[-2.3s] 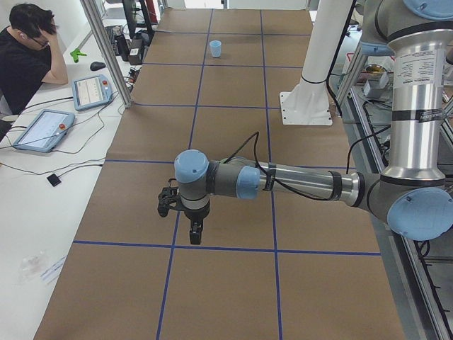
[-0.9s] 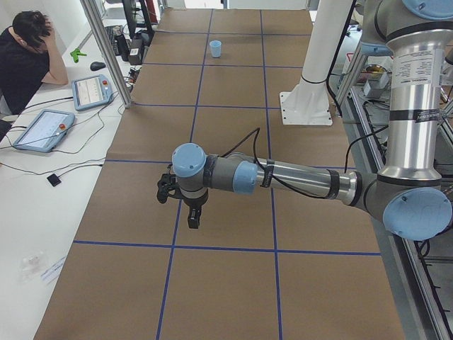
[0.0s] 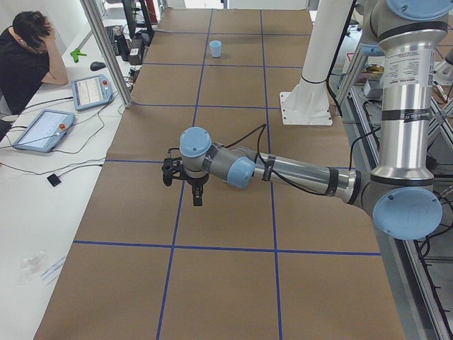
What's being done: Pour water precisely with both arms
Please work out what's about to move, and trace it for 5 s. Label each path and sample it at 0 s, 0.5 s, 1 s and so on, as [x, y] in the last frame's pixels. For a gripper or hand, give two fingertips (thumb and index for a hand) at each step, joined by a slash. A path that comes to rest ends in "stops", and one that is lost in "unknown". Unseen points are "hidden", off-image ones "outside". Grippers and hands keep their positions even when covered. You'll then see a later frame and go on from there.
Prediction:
light green bowl: hidden [229, 173] [229, 173] [229, 173] [229, 173] [224, 158] [219, 142] [214, 127] [210, 114] [206, 101] [207, 99]
robot's left gripper: [198, 202]/[198, 180] [215, 191]/[214, 172] [227, 184]/[227, 166] [233, 183]/[232, 166] [228, 187]/[227, 170] [227, 184]/[227, 178] [229, 168]/[229, 168] [216, 127]/[216, 127] [212, 94]/[212, 94] [209, 103]/[209, 103] [215, 108]/[214, 108]

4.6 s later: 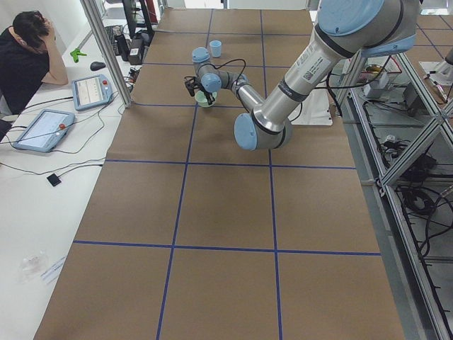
person's hand: [40, 38]/[45, 25] [39, 34]/[42, 24] [38, 31]/[40, 23] [38, 29]/[38, 22] [38, 29]/[34, 19] [38, 28]/[31, 17] [37, 28]/[28, 16] [35, 28]/[27, 16] [34, 28]/[27, 16] stops
robot's left gripper: [210, 105]/[210, 104] [214, 108]/[214, 108] [207, 106]/[202, 96] [197, 115]/[190, 101] [197, 126]/[190, 112] [198, 131]/[191, 117] stops
robot's right gripper: [223, 4]/outside [223, 4]/outside [219, 2]/outside outside [225, 11]/[228, 4] [232, 30]/[236, 22] [235, 43]/[239, 35] [230, 49]/[233, 41] [226, 52]/[229, 44] [226, 55]/[227, 47] [224, 55]/[226, 47]

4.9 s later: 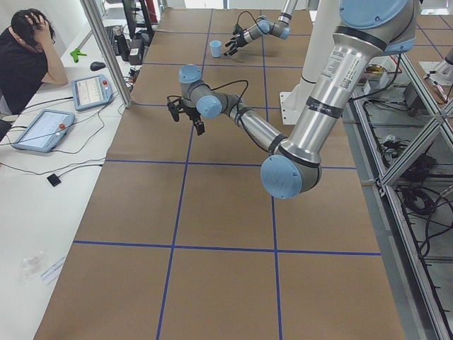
light blue cup: [215, 49] [215, 49] [215, 49] [215, 49] [214, 48] [208, 46] [201, 43] [197, 44] [206, 57] [214, 69] [215, 75]
person's hand: [33, 28]/[26, 16] [27, 31]/[22, 18] [21, 34]/[19, 20] [16, 37]/[16, 21] [13, 34]/[14, 27] [13, 34]/[13, 27] [13, 33]/[13, 28] [15, 34]/[15, 28] [23, 35]/[24, 28] [31, 37]/[32, 27] [33, 37]/[34, 26]
robot's left gripper: [199, 134]/[192, 120] [199, 135]/[192, 120] [200, 135]/[192, 121] [200, 135]/[193, 121] [200, 135]/[193, 121] [200, 134]/[193, 120] [200, 133]/[194, 119] [201, 131]/[195, 116] [203, 139]/[198, 124] [199, 154]/[198, 138] [195, 166]/[195, 149]
robot's right gripper: [225, 55]/[226, 47] [221, 53]/[222, 45] [218, 53]/[219, 45] [215, 54]/[217, 45] [213, 54]/[215, 46] [210, 52]/[211, 46] [201, 49]/[201, 42] [198, 52]/[195, 45] [213, 69]/[207, 64] [219, 78]/[211, 73] [220, 83]/[212, 78]

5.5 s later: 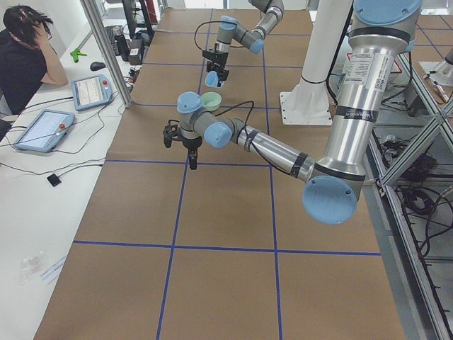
light blue cup: [213, 79] [214, 80] [215, 81] [216, 82] [216, 83] [217, 84] [216, 84] [214, 79] [211, 67] [213, 51] [216, 34]
robot's right gripper: [219, 88]/[211, 83] [222, 89]/[214, 84] [224, 88]/[215, 83] [224, 90]/[216, 85] [226, 89]/[217, 83] [226, 89]/[218, 83] [226, 89]/[218, 83] [222, 93]/[215, 87] [216, 78]/[209, 72] [210, 45]/[210, 38] [212, 39]/[216, 33]

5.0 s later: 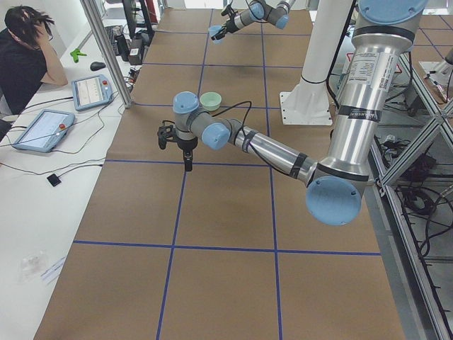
light blue cup: [216, 34] [223, 38] [229, 43] [230, 43] [230, 44] [230, 45] stops
person's hand: [35, 36]/[35, 25] [36, 36]/[37, 26] [38, 35]/[40, 26] [45, 34]/[47, 27] [52, 33]/[54, 27] [70, 42]/[77, 40] [48, 37]/[54, 32] [26, 31]/[30, 23] [21, 30]/[24, 20] stops
robot's left gripper: [188, 171]/[188, 153] [188, 169]/[188, 151] [188, 169]/[188, 151] [188, 169]/[188, 151] [188, 168]/[188, 151] [188, 168]/[188, 150] [188, 168]/[188, 150] [188, 167]/[188, 150] [189, 168]/[188, 150] [187, 163]/[187, 146] [196, 130]/[193, 114]
robot's right gripper: [213, 39]/[216, 33] [223, 47]/[227, 41] [226, 48]/[229, 42] [226, 49]/[229, 42] [226, 49]/[230, 43] [227, 50]/[230, 42] [227, 51]/[231, 42] [228, 48]/[232, 39] [229, 43]/[231, 34] [226, 37]/[228, 28] [219, 26]/[221, 17]

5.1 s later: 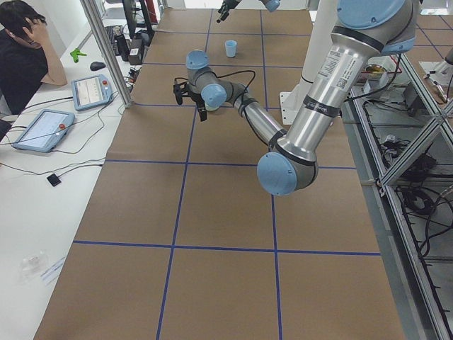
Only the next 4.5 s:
light green bowl: [210, 101] [210, 101] [210, 101] [210, 101] [210, 101] [209, 106] [207, 111] [206, 116] [209, 157] [210, 184]
person's hand: [23, 29]/[26, 19] [35, 25]/[37, 15] [39, 24]/[40, 14] [38, 24]/[38, 14] [37, 25]/[36, 15] [35, 25]/[34, 16] [33, 26]/[32, 17] [31, 26]/[30, 18] [37, 25]/[38, 18] [42, 25]/[44, 17]
robot's left gripper: [202, 121]/[198, 106] [216, 103]/[211, 91] [218, 105]/[214, 94] [215, 111]/[211, 99] [213, 111]/[211, 105] [211, 106]/[211, 106] [206, 99]/[206, 98] [207, 125]/[207, 124] [209, 165]/[209, 165] [209, 201]/[209, 201]

